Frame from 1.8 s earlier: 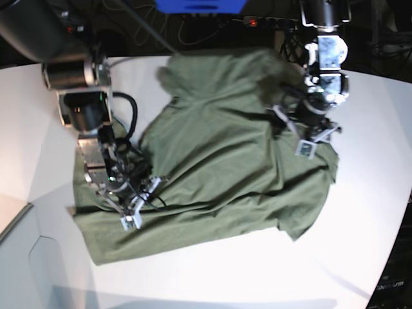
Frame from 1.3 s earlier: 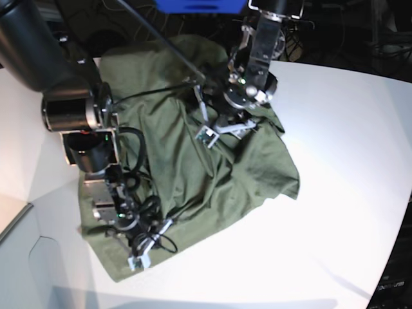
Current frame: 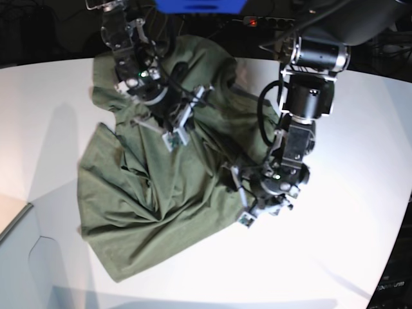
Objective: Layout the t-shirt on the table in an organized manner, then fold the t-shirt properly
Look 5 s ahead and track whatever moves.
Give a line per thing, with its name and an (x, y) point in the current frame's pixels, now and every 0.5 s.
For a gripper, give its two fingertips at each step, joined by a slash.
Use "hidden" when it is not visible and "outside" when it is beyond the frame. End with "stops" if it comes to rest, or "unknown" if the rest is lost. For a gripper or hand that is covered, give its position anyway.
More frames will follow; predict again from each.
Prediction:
green t-shirt: (169, 158) (174, 162) (173, 166) (166, 167) (164, 169) (162, 171) (161, 177) (176, 175) (178, 172) stops
robot's left gripper: (255, 200)/(234, 187) (280, 175)/(259, 162) (269, 123)/(246, 111) (241, 142)/(215, 124) (242, 198)/(221, 182) (237, 192)/(217, 179) (257, 174)/(236, 162) (246, 112)/(223, 98) (291, 149)/(263, 137) (338, 139)/(313, 133) (332, 142)/(297, 140)
robot's right gripper: (190, 128)/(189, 129) (169, 136)/(168, 136) (131, 173)/(130, 173) (111, 187)/(110, 187) (92, 167)/(92, 167) (132, 140)/(131, 140) (121, 140)/(120, 140) (94, 170)/(94, 170) (83, 194)/(82, 194) (89, 182)/(88, 182) (96, 141)/(95, 142)

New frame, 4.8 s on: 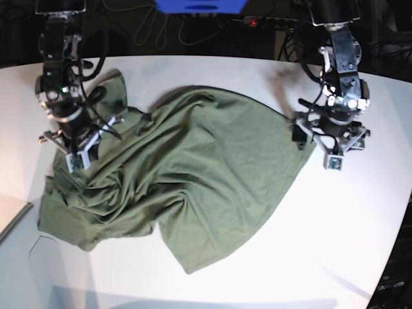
green t-shirt: (176, 171) (176, 171) (176, 172) (175, 173) (175, 173) (183, 170) (204, 162) (207, 155) (201, 156) (197, 161) (193, 167)
robot's left gripper: (336, 148)/(302, 145) (327, 138)/(294, 136) (314, 138)/(298, 138) (306, 136)/(305, 136) (306, 135)/(305, 135) (321, 132)/(320, 132) (360, 103)/(359, 104) (345, 86)/(345, 86) (353, 86)/(352, 87) (360, 121)/(359, 122) (351, 210)/(350, 211)
robot's right gripper: (96, 157)/(95, 157) (96, 121)/(95, 121) (100, 100)/(94, 102) (108, 94)/(88, 99) (76, 125)/(53, 127) (75, 122)/(74, 122) (77, 130)/(76, 130) (59, 127)/(58, 128) (32, 113)/(31, 113) (34, 133)/(34, 133) (49, 225)/(49, 225)

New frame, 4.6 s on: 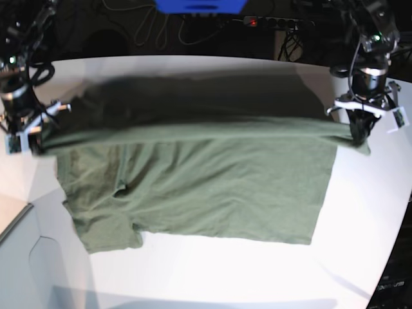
green t-shirt: (196, 162) (192, 168) (189, 174) (185, 177) (194, 203) (185, 231) (186, 216) (193, 196) (202, 178) (206, 176) (207, 175)
robot's left gripper: (359, 138)/(358, 138) (348, 214)/(346, 214) (333, 160)/(332, 161) (305, 164)/(304, 165) (297, 194)/(296, 195) (316, 236)/(315, 237) (328, 207)/(327, 208) (357, 171)/(356, 171) (365, 122)/(364, 122) (364, 118)/(363, 118) (359, 116)/(358, 117)
robot's right gripper: (42, 153)/(41, 153) (47, 235)/(46, 235) (44, 168)/(43, 168) (79, 156)/(78, 156) (104, 203)/(103, 203) (69, 225)/(68, 225) (49, 193)/(49, 193) (66, 173)/(65, 173) (49, 132)/(49, 132) (71, 143)/(70, 144) (66, 127)/(45, 133)

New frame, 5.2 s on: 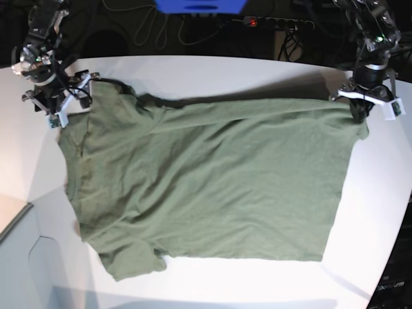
green t-shirt: (207, 175) (207, 175) (206, 172) (205, 167) (205, 161) (205, 164) (204, 175) (203, 189) (202, 193) (202, 195) (201, 196)
robot's left gripper: (359, 116)/(358, 116) (358, 114)/(357, 115) (356, 112)/(355, 112) (362, 105)/(361, 106) (359, 100)/(358, 100) (366, 108)/(365, 108) (369, 150)/(368, 150) (368, 160)/(367, 160) (368, 167)/(367, 167) (360, 190)/(359, 190) (356, 181)/(343, 190)
robot's right gripper: (86, 105)/(65, 110) (107, 94)/(86, 98) (106, 93)/(106, 93) (84, 70)/(83, 70) (82, 60)/(81, 60) (72, 95)/(71, 95) (71, 154)/(70, 154) (87, 188)/(86, 188) (95, 211)/(94, 211) (95, 203)/(94, 203) (99, 194)/(88, 196)

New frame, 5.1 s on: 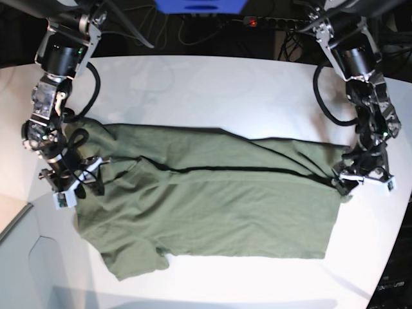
green t-shirt: (201, 196) (201, 196) (201, 196) (201, 196) (201, 194) (201, 190) (199, 180) (198, 170) (197, 145) stops
robot's left gripper: (358, 179)/(342, 190) (363, 157)/(341, 171) (359, 154)/(339, 169) (346, 157)/(345, 157) (347, 153)/(346, 154) (352, 144)/(351, 145) (368, 167)/(366, 167) (364, 123)/(363, 124) (357, 93)/(356, 94) (359, 92)/(352, 96) (375, 97)/(353, 109)
robot's right gripper: (102, 193)/(86, 195) (81, 166)/(61, 168) (75, 144)/(54, 146) (72, 135)/(52, 135) (89, 133)/(69, 134) (77, 137)/(75, 137) (52, 178)/(49, 179) (58, 126)/(56, 126) (56, 90)/(54, 90) (57, 94)/(44, 95) (56, 114)/(32, 116)

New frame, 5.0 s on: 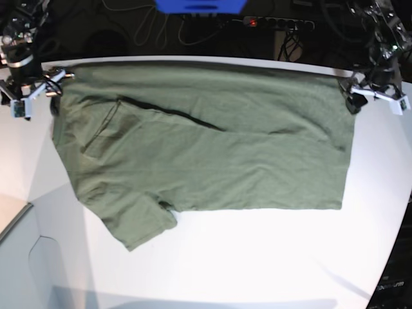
robot's left gripper: (375, 97)/(353, 109) (381, 100)/(360, 114) (381, 100)/(360, 114) (381, 101)/(360, 114) (381, 101)/(360, 115) (381, 101)/(360, 115) (380, 97)/(360, 111) (385, 115)/(364, 129) (378, 176)/(355, 188) (349, 190)/(327, 200) (351, 183)/(329, 192)
robot's right gripper: (56, 114)/(32, 116) (127, 90)/(103, 100) (129, 99)/(107, 109) (137, 103)/(118, 112) (129, 111)/(126, 112) (139, 147)/(136, 149) (169, 163)/(166, 168) (131, 186)/(114, 201) (88, 193)/(70, 197) (98, 185)/(80, 188) (81, 208)/(62, 205)

